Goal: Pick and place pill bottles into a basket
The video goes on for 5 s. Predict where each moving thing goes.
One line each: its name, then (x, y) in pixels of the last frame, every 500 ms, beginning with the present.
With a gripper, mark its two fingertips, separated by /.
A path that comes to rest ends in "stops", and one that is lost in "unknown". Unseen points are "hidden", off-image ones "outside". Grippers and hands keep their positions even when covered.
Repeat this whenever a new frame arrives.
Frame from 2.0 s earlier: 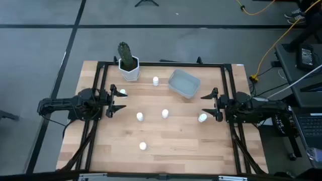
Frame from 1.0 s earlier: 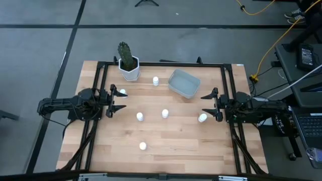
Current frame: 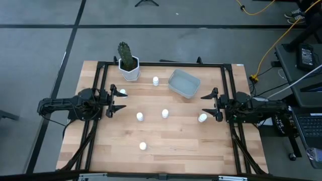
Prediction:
robot's left gripper: (128, 96)/(126, 106) (128, 96)/(126, 106) (128, 96)/(126, 106) (128, 96)/(126, 105) (128, 96)/(126, 105) (127, 96)/(127, 105) (127, 96)/(127, 105) (126, 90)/(127, 97) (127, 93)/(127, 95) (134, 106)/(134, 106) (141, 104)/(141, 104)
robot's right gripper: (202, 110)/(201, 99) (202, 110)/(201, 99) (202, 110)/(201, 99) (202, 110)/(201, 99) (202, 110)/(201, 99) (202, 110)/(201, 99) (202, 109)/(201, 98) (202, 103)/(202, 96) (204, 97)/(204, 96) (195, 107)/(195, 107) (197, 116)/(197, 116)

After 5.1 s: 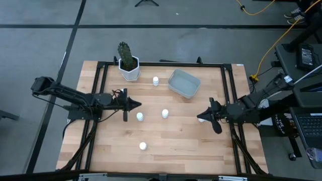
robot's right gripper: (197, 118)/(197, 118) (204, 125)/(204, 125) (207, 129)/(207, 128) (208, 125)/(211, 123) (206, 123)/(213, 119) (206, 119)/(212, 115) (203, 119)/(209, 116) (199, 119)/(205, 115) stops

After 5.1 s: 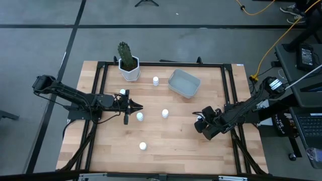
white pill bottle: (201, 118) (200, 114) (199, 111) (199, 104) (200, 90) (197, 85) (196, 81) (195, 82) (194, 84) (194, 85) (193, 86)
robot's left gripper: (143, 107)/(143, 108) (143, 107)/(143, 108) (143, 107)/(143, 108) (143, 105)/(143, 106) (142, 91)/(143, 93) (142, 90)/(143, 91) (142, 86)/(142, 88) (141, 84)/(142, 85) stops
robot's right gripper: (199, 119)/(203, 116) (199, 119)/(203, 116) (196, 119)/(200, 116) (199, 105)/(201, 101) (200, 90)/(203, 87) (195, 86)/(199, 82) (195, 81)/(198, 78) (193, 82)/(196, 79) (193, 84)/(196, 81) stops

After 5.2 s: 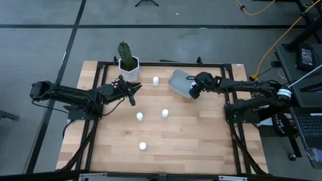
robot's left gripper: (141, 83)/(142, 85) (141, 83)/(142, 85) (141, 83)/(142, 85) (141, 83)/(142, 85) (141, 85)/(142, 87) (143, 99)/(143, 100) (142, 99)/(142, 99) (133, 98)/(133, 98) (123, 98)/(125, 100) (120, 97)/(125, 102) (120, 96)/(125, 99)
robot's right gripper: (193, 86)/(196, 83) (193, 86)/(196, 83) (192, 87)/(196, 83) (189, 82)/(193, 77) (188, 89)/(190, 86) (188, 98)/(188, 98) stops

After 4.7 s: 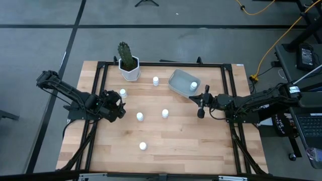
white pill bottle: (123, 94) (123, 94) (123, 94) (123, 94) (123, 94) (123, 94) hidden hidden hidden hidden (140, 92)
robot's left gripper: (120, 98)/(125, 103) (119, 92)/(125, 95) (119, 92)/(125, 95) (118, 91)/(124, 93) (120, 89)/(126, 92) (119, 91)/(125, 94) (120, 91)/(126, 94) (121, 91)/(127, 94) (122, 91)/(126, 94) (126, 92)/(130, 94) (134, 88)/(138, 91)

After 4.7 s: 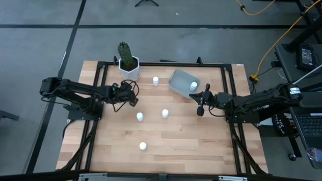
white pill bottle: hidden (140, 92) (147, 95) (149, 96) (156, 94) (168, 89) (178, 83) (180, 79) (180, 80) (178, 77) (178, 76)
robot's left gripper: (129, 91)/(133, 94) (140, 89)/(143, 93) (146, 92)/(148, 97) (149, 92)/(150, 97) (156, 90)/(157, 96) (170, 84)/(170, 89) (178, 79)/(179, 84) (181, 75)/(181, 80) (180, 77)/(180, 82) (178, 72)/(179, 77) (178, 74)/(178, 78)

